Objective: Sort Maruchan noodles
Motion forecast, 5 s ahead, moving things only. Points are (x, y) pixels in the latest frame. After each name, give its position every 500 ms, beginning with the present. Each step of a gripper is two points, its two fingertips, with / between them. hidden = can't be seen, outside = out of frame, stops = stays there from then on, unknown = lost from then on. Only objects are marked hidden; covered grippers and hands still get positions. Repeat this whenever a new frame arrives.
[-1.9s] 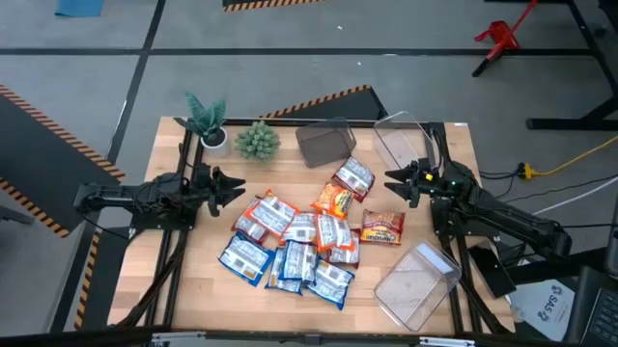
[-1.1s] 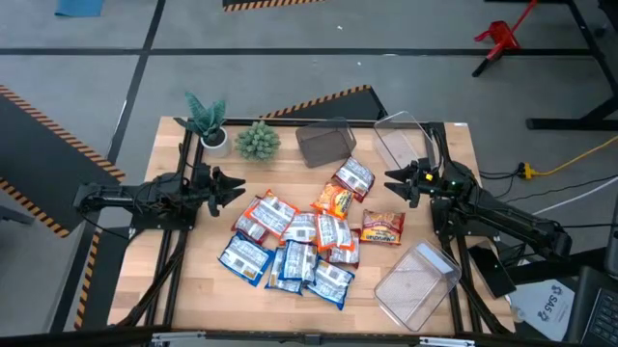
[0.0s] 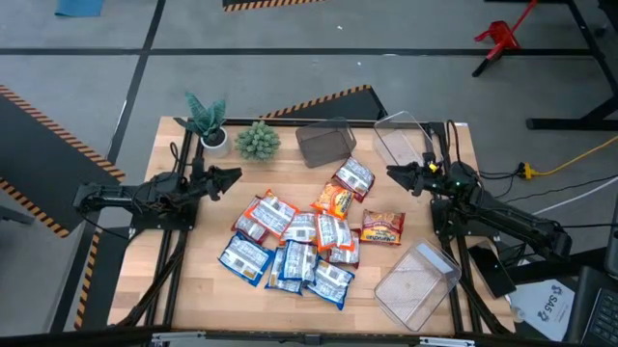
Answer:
robot's left gripper: (243, 170)/(243, 174) (227, 150)/(222, 152) (221, 150)/(213, 152) (238, 155)/(235, 158) (261, 160)/(266, 168) (269, 176)/(273, 184) (264, 181)/(267, 187) (257, 191)/(259, 195) (253, 203)/(256, 207) stops
robot's right gripper: (387, 172)/(387, 168) (387, 171)/(386, 170) (396, 164)/(390, 163) (397, 155)/(396, 147) (359, 191)/(361, 177) (333, 211)/(336, 195) (300, 207)/(304, 191) (285, 203)/(291, 192) (286, 208)/(291, 198) (285, 217)/(289, 207) (285, 216)/(286, 213)

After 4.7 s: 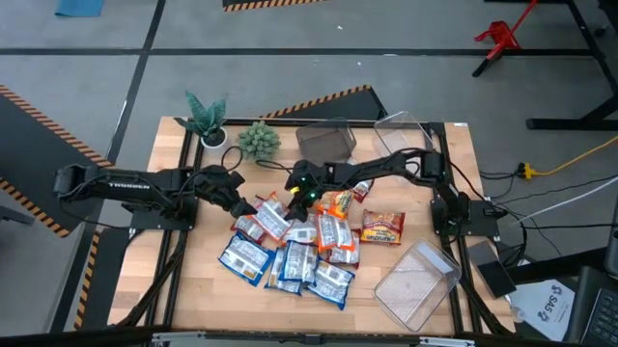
orange noodle packet with white label: (271, 217) (273, 213) (272, 207) (274, 211) (275, 215) (276, 219) (278, 222) (281, 224) (287, 215) (304, 175) (318, 136)
robot's left gripper: (253, 209)/(258, 213) (255, 204)/(260, 207) (254, 207)/(259, 209) (247, 201)/(256, 204) (260, 199)/(261, 208) (267, 205)/(265, 216) (273, 222)/(268, 231) (275, 224)/(273, 229) (279, 218)/(278, 222) (301, 177)/(301, 180) (316, 134)/(318, 137)
robot's right gripper: (284, 220)/(288, 211) (285, 213)/(286, 212) (282, 203)/(282, 203) (282, 209)/(282, 209) (281, 213)/(281, 213) (281, 215)/(281, 215) (279, 214)/(279, 214) (279, 213)/(279, 212) (285, 195)/(283, 190) (312, 159)/(308, 151) (324, 168)/(321, 158)

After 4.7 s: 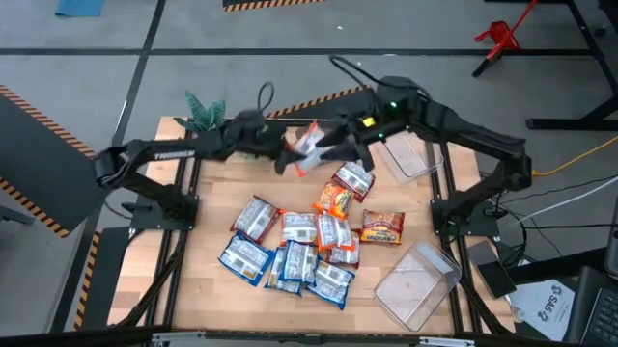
orange noodle packet with white label: (310, 148) (323, 128) (321, 138) (321, 141) (321, 140) (320, 141) (319, 144) (317, 147) stops
robot's left gripper: (305, 150)/(307, 154) (317, 131)/(319, 134) (315, 141)/(317, 145) (311, 131)/(316, 139) (319, 115)/(323, 125) (318, 125)/(320, 137) (309, 142)/(312, 152) (310, 134)/(313, 145) (316, 136)/(318, 146) (309, 143)/(312, 151) (315, 133)/(318, 140)
robot's right gripper: (322, 158)/(318, 148) (324, 173)/(322, 162) (324, 174)/(322, 163) (324, 174)/(322, 163) (325, 173)/(325, 163) (326, 173)/(326, 162) (326, 173)/(326, 162) (328, 173)/(329, 162) (331, 173)/(333, 163) (332, 172)/(334, 162) (352, 196)/(354, 185)

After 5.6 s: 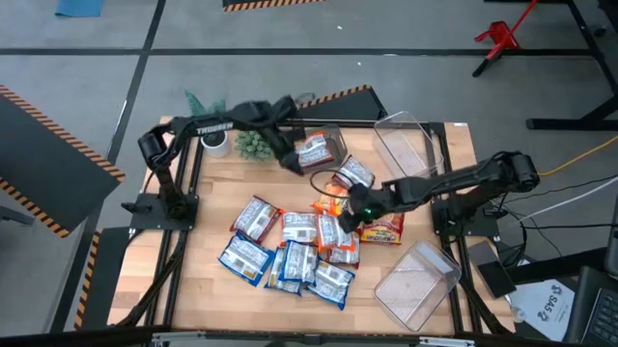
orange and yellow noodle packet: (333, 201) (332, 201) (331, 200) (329, 199) (328, 199) (327, 200) (326, 200) (325, 200) (324, 188) (322, 166) (321, 145)
robot's left gripper: (300, 173)/(303, 177) (305, 191)/(312, 195) (310, 192)/(317, 194) (314, 197)/(322, 197) (315, 202)/(322, 203) (318, 205)/(322, 206) (321, 210)/(321, 210) (321, 208)/(321, 208) (321, 191)/(321, 191) (320, 166)/(320, 166) (316, 150)/(316, 150)
robot's right gripper: (340, 223)/(352, 218) (337, 207)/(352, 207) (340, 199)/(352, 205) (336, 199)/(347, 207) (331, 197)/(342, 204) (327, 200)/(339, 205) (324, 205)/(335, 209) (323, 202)/(333, 205) (333, 198)/(344, 201) (343, 196)/(354, 199) (344, 194)/(356, 196)

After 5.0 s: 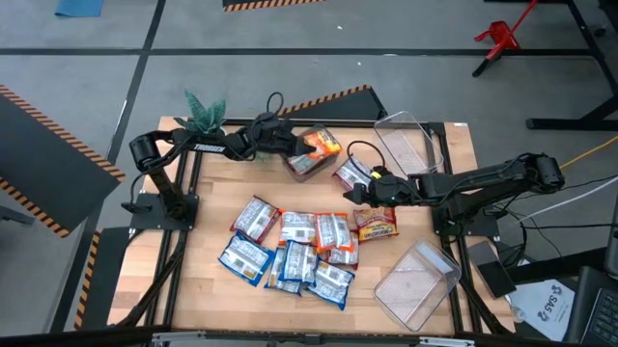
robot's left gripper: (316, 150)/(316, 150) (318, 144)/(318, 144) (317, 147)/(317, 147) (314, 146)/(314, 146) (315, 147)/(315, 147) (317, 148)/(317, 148) (314, 147)/(317, 148) (318, 147)/(323, 148) (320, 143)/(324, 144) (311, 139)/(315, 140) (295, 148)/(298, 150)
robot's right gripper: (344, 194)/(356, 196) (344, 194)/(356, 196) (344, 194)/(356, 195) (345, 192)/(356, 194) (345, 192)/(356, 193) (345, 192)/(356, 193) (346, 193)/(358, 194) (345, 193)/(356, 192) (340, 171)/(351, 170) (331, 150)/(333, 148) (330, 162)/(331, 162)

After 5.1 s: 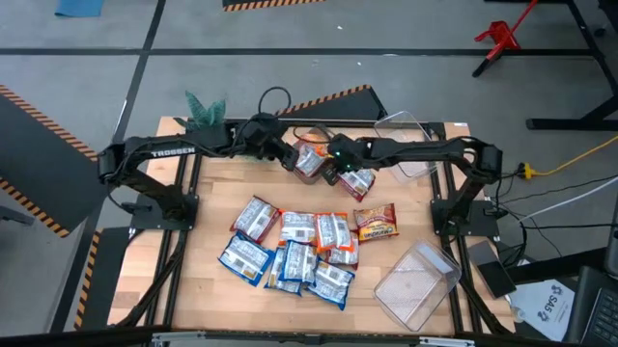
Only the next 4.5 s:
robot's left gripper: (294, 151)/(298, 154) (288, 167)/(292, 170) (287, 169)/(291, 172) (285, 168)/(289, 172) (283, 168)/(287, 171) (283, 167)/(287, 171) (284, 171)/(288, 175) stops
robot's right gripper: (335, 162)/(336, 162) (331, 156)/(331, 156) (315, 143)/(315, 143) (319, 158)/(319, 158) (319, 150)/(319, 150) (316, 153)/(316, 153) (314, 145)/(314, 145) (311, 162)/(311, 162) (312, 168)/(312, 168) (328, 150)/(328, 150)

